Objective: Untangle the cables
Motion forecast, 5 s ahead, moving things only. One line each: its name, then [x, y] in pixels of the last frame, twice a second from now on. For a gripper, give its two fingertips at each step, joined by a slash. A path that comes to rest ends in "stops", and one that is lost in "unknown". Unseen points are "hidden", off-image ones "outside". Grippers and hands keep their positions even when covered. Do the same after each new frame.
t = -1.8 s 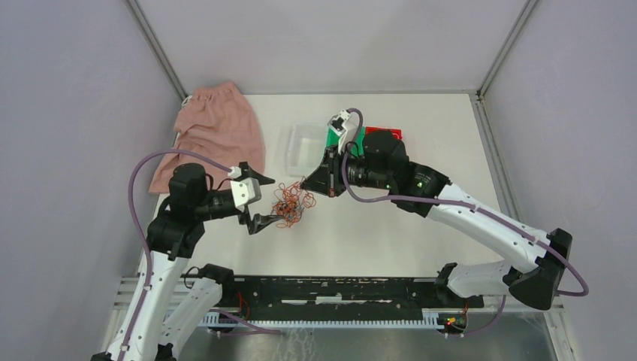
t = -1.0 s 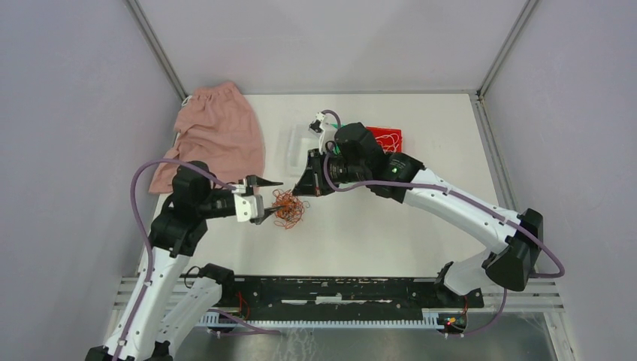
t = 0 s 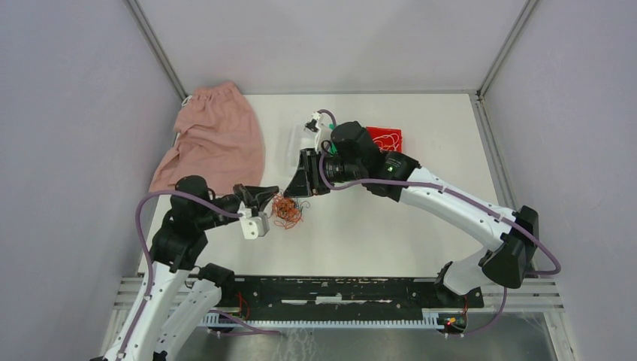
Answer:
orange cable: [287, 209] [282, 206] [278, 209] [276, 195] [274, 176] [270, 161] [262, 152] [267, 168] [275, 183] [276, 182] [287, 174]
robot's left gripper: [279, 189]/[279, 189] [271, 179]/[271, 179] [271, 179]/[271, 179] [268, 177]/[268, 177] [265, 154]/[265, 154] [246, 109]/[246, 109] [217, 57]/[217, 57] [256, 131]/[256, 131] [265, 146]/[265, 146] [268, 152]/[268, 152] [268, 152]/[268, 152]
robot's right gripper: [284, 194]/[292, 192] [302, 158]/[312, 152] [264, 188]/[271, 176] [254, 185]/[263, 175] [270, 201]/[280, 194] [286, 215]/[296, 209] [287, 216]/[299, 210] [292, 193]/[301, 173] [285, 202]/[288, 177] [282, 206]/[281, 184] [274, 194]/[276, 183]

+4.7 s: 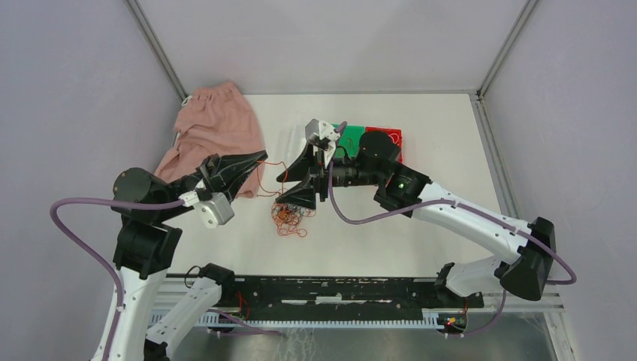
orange cable: [276, 182] [296, 167] [317, 151] [338, 135] [339, 137] [340, 140] [343, 144] [345, 150] stops
robot's left gripper: [268, 152]/[268, 152] [264, 145]/[270, 158] [258, 151]/[274, 187] [258, 155]/[273, 191] [257, 154]/[272, 190] [257, 154]/[272, 190] [257, 154]/[272, 190] [257, 154]/[272, 190] [258, 154]/[273, 190] [259, 157]/[274, 192] [261, 170]/[272, 204]
robot's right gripper: [276, 199]/[277, 180] [280, 178]/[280, 178] [328, 132]/[328, 132] [331, 136]/[331, 136] [330, 104]/[330, 104] [325, 122]/[325, 122] [341, 146]/[341, 146] [346, 156]/[353, 156] [341, 131]/[352, 131] [332, 170]/[343, 167] [310, 213]/[320, 210]

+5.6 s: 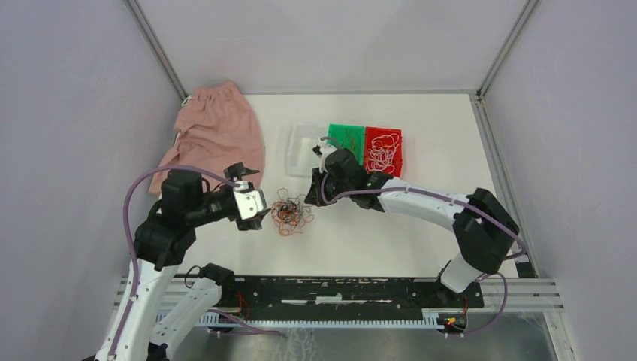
orange cable: [290, 213] [282, 210] [280, 219] [279, 219] [277, 205] [270, 188] [262, 164] [246, 139] [219, 102] [145, 89] [159, 108]
black cable tangle: [291, 211] [290, 208] [293, 236] [293, 237] [293, 237] [293, 237] [294, 235] [293, 231] [297, 227] stops
robot's left gripper: [260, 173]/[271, 207] [263, 174]/[275, 209] [268, 180]/[279, 213] [282, 198]/[283, 201] [276, 183]/[276, 183] [267, 150]/[267, 150] [263, 130]/[263, 130] [245, 98]/[245, 98] [206, 38]/[206, 38] outside outside
robot's right gripper: [306, 200]/[306, 200] [291, 187]/[291, 187] [281, 184]/[281, 184] [278, 184]/[278, 184] [288, 178]/[298, 163] [287, 190]/[296, 169] [255, 204]/[263, 185] [272, 211]/[280, 198] [280, 217]/[292, 203] [283, 218]/[296, 204] [285, 219]/[298, 204]

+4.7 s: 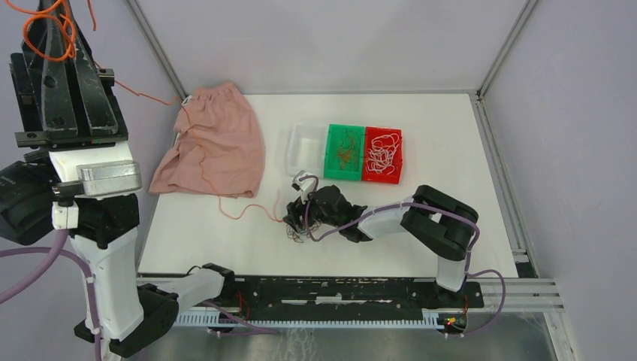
orange cable: [137, 97] [178, 119] [211, 136] [238, 149] [244, 140] [303, 148] [344, 115] [349, 108] [346, 102] [348, 92] [355, 93]
robot's left gripper: outside [113, 4]/[113, 4] [229, 71]/[229, 71] [228, 84]/[228, 84] [224, 91]/[224, 91] [270, 130]/[275, 141] [272, 141]/[282, 167] [263, 154]/[274, 181] stops
robot's right gripper: [283, 218]/[297, 204] [281, 212]/[297, 194] [267, 180]/[281, 153] [249, 174]/[258, 157] [258, 147]/[258, 147] [305, 97]/[305, 97] [343, 77]/[343, 77] [345, 67]/[345, 67] [345, 50]/[345, 50] [346, 44]/[346, 44] [360, 20]/[360, 20]

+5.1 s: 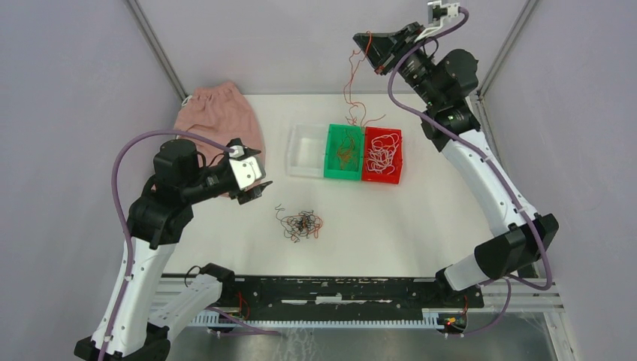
orange cable: [357, 95] [353, 117] [348, 139] [347, 152] [347, 157] [347, 157] [347, 157] [347, 158] stops
robot's right gripper: [358, 34]/[358, 34] [345, 87]/[345, 87] [347, 104]/[347, 104] [343, 134]/[343, 134] [338, 123]/[354, 120] [352, 117]/[361, 117] [353, 128]/[359, 128] [353, 129]/[356, 130] [350, 126]/[350, 126] [348, 135]/[348, 135] [341, 129]/[351, 130]

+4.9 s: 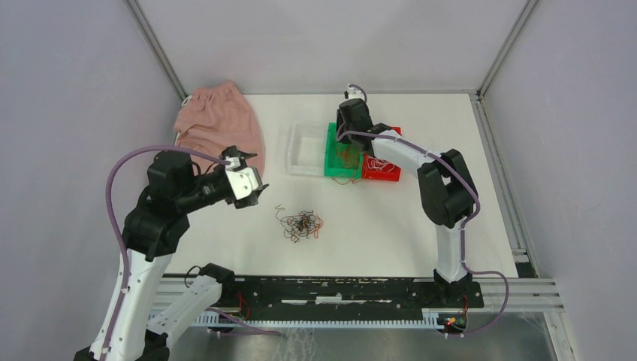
orange cable: [347, 163] [347, 163] [347, 164] [346, 165] [346, 167] [346, 166] [345, 165] [345, 164] [345, 159] [344, 154] [341, 149]
robot's right gripper: [340, 133]/[349, 133] [351, 129]/[357, 129] [349, 128]/[349, 128] [344, 136]/[344, 136] [340, 152]/[340, 152] [337, 140]/[346, 139] [350, 149]/[366, 148] [354, 191]/[373, 189] [348, 179]/[358, 180] [347, 169]/[347, 169] [339, 141]/[339, 141]

